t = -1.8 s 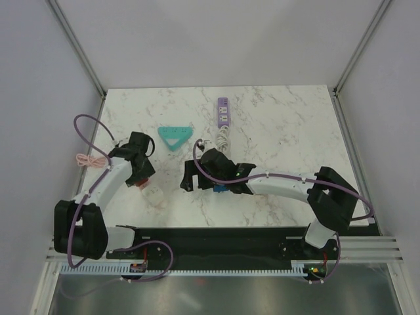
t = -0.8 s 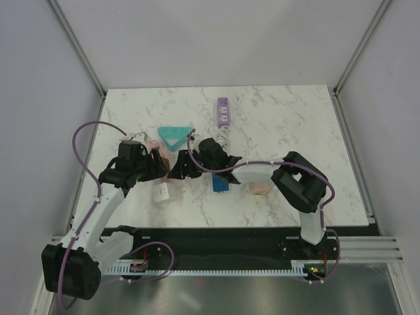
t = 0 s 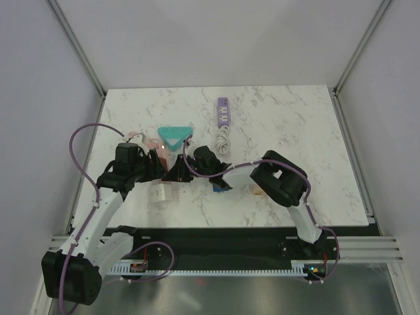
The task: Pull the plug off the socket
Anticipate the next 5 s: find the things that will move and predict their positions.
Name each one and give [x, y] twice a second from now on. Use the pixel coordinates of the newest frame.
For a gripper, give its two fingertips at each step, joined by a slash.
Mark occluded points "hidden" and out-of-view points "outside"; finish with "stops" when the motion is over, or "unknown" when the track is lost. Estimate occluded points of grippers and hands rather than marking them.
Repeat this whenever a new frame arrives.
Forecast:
red cube plug: [159, 167] [150, 167] [152, 167] [150, 167] [150, 166] [152, 158] [160, 162] [177, 175] [195, 188] [202, 184] [205, 179]
white cube plug: [161, 192] [152, 191] [153, 193] [152, 192] [152, 193] [157, 190] [160, 188] [159, 190] hidden hidden hidden
pink power strip: [163, 174] [155, 174] [156, 175] [154, 175] [155, 176] [157, 178] stops
robot's left gripper: [152, 172]/[165, 170] [142, 171]/[156, 167] [143, 173]/[157, 170] [141, 173]/[155, 169] [141, 172]/[155, 168] [142, 166]/[156, 162] [150, 163]/[163, 159] [170, 184]/[182, 181] [186, 193]/[199, 193] [192, 190]/[205, 189] [192, 187]/[210, 187]
robot's right gripper: [165, 178]/[168, 178] [155, 177]/[158, 177] [156, 180]/[159, 180] [154, 179]/[158, 179] [157, 180]/[161, 181] [156, 178]/[161, 178] [164, 166]/[177, 168] [199, 141]/[215, 143] [211, 150]/[228, 152] stops

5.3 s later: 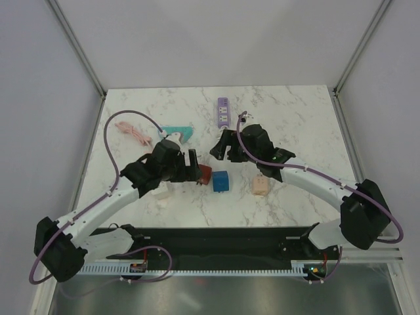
red cube plug: [204, 175] [203, 175] [203, 175] [203, 175] [203, 175] [203, 176] [203, 176] hidden [209, 167] [211, 164] hidden
white cube plug: [159, 190] [159, 190] [159, 189] [159, 186] [161, 184] [161, 186] [158, 189] [159, 189] [161, 180] [162, 176] [162, 176]
pink power strip: [158, 179] [158, 179] [158, 179] [159, 174] [165, 168] [164, 170] [161, 173] [161, 175] [162, 181] [160, 179] [155, 175]
robot's left gripper: [181, 174]/[201, 173] [148, 185]/[170, 179] [152, 192]/[166, 186] [149, 188]/[164, 183] [154, 187]/[168, 183] [155, 190]/[169, 187] [149, 193]/[163, 189] [150, 196]/[164, 192] [149, 185]/[162, 182] [151, 179]/[164, 176] [151, 179]/[164, 176]
robot's right gripper: [211, 152]/[227, 153] [196, 162]/[212, 161] [182, 175]/[199, 172] [167, 172]/[183, 170] [157, 173]/[171, 173] [159, 177]/[164, 178] [154, 179]/[158, 178] [154, 181]/[159, 180] [157, 187]/[161, 187] [154, 184]/[159, 184] [147, 174]/[155, 174]

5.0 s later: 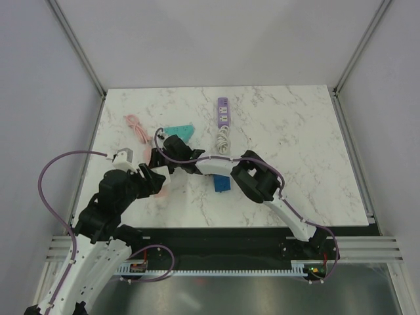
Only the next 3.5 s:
white cube plug: [161, 176] hidden [187, 188] hidden hidden [196, 199] stops
robot's left gripper: [151, 179]/[164, 176] [154, 180]/[167, 177] [174, 189]/[186, 187] [185, 189]/[197, 188] [189, 185]/[202, 184] [189, 185]/[207, 184] [183, 179]/[201, 179] [181, 189]/[197, 188]
robot's right gripper: [147, 174]/[156, 173] [163, 163]/[181, 160] [197, 151]/[217, 149] [212, 158]/[232, 157] [214, 161]/[234, 160] [214, 161]/[234, 160] [215, 163]/[235, 163] [230, 176]/[248, 179]

